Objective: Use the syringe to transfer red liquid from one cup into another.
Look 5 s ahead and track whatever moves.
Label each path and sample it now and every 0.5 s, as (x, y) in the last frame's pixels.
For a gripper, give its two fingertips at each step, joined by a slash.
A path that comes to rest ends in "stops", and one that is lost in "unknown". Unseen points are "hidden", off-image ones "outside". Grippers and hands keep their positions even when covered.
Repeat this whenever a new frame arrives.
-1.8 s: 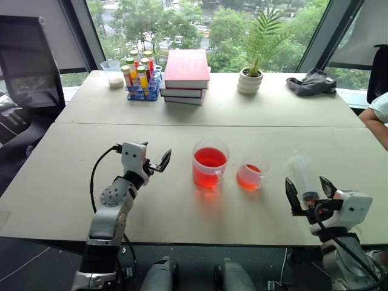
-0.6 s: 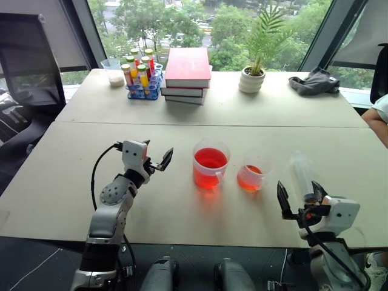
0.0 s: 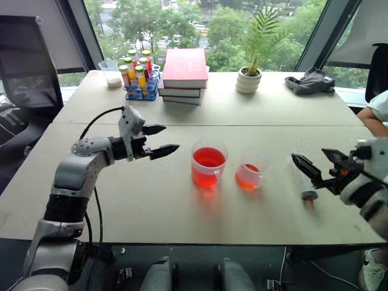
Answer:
clear plastic syringe: (305, 177) (305, 177) (305, 177) (286, 141) (267, 104) (240, 91) (213, 133) (208, 140) (209, 136) (210, 131) (210, 129)
left gripper: (166, 127)/(180, 145) (179, 133)/(183, 156) (181, 136)/(186, 160) (181, 131)/(186, 155) (181, 126)/(186, 151) (182, 121)/(186, 146) (200, 107)/(204, 132) (214, 107)/(216, 119) (218, 106)/(219, 109) (218, 98)/(219, 101) (218, 93)/(219, 96)
right gripper: (291, 154)/(321, 149) (296, 147)/(302, 143) (288, 168)/(292, 162) (270, 134)/(281, 128) (252, 100)/(269, 94) (227, 90)/(248, 83) (200, 134)/(218, 125) (197, 141)/(214, 131) (197, 137)/(215, 128) (198, 135)/(216, 125) (199, 134)/(216, 125)

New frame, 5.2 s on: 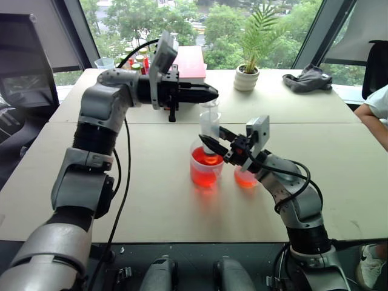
clear plastic syringe: (210, 129) (208, 119) (237, 120) (267, 127) (266, 128) (267, 129) (264, 132) (263, 128) (273, 119) (321, 113) (311, 154)
left gripper: (218, 92)/(219, 95) (201, 84)/(207, 109) (226, 79)/(231, 102) (259, 70)/(266, 92) (276, 82)/(282, 97) (282, 90)/(284, 95) (278, 98)/(280, 102) (257, 95)/(261, 106) (225, 90)/(233, 112) (198, 117)/(204, 139) (193, 124)/(200, 147)
right gripper: (199, 135)/(216, 126) (195, 127)/(213, 116) (224, 125)/(242, 116) (253, 130)/(273, 124) (252, 130)/(272, 125) (252, 131)/(273, 125) (251, 131)/(271, 124) (249, 126)/(271, 119) (258, 117)/(279, 111) (308, 107)/(315, 104) (292, 145)/(298, 141)

